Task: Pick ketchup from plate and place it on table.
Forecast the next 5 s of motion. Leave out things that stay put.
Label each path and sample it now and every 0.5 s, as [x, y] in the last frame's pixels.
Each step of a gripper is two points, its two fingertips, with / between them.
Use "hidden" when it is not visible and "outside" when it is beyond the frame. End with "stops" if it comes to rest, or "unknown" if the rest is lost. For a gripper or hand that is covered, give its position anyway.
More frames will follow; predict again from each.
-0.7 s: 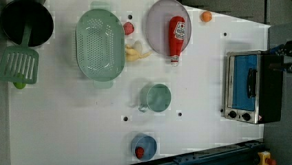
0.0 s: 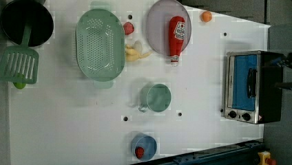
red ketchup bottle: [177, 39] [177, 39] [177, 39] [177, 39] [176, 35] [176, 30] [175, 28] [182, 45] stops
black robot gripper: [268, 64]/[275, 85] [225, 59]/[238, 73] [199, 53]/[214, 62] [185, 47]/[200, 53] [176, 39]/[189, 44] [169, 31]/[179, 36] [174, 31]/[182, 34] [200, 42]/[211, 45] [232, 51]/[244, 58] [219, 71]/[229, 79] [198, 83]/[209, 91]

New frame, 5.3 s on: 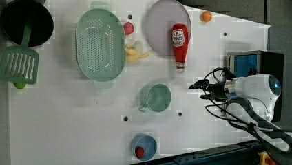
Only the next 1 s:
black robot gripper: [189, 88]/[200, 97] [216, 74]/[227, 88] [248, 59]/[257, 77]

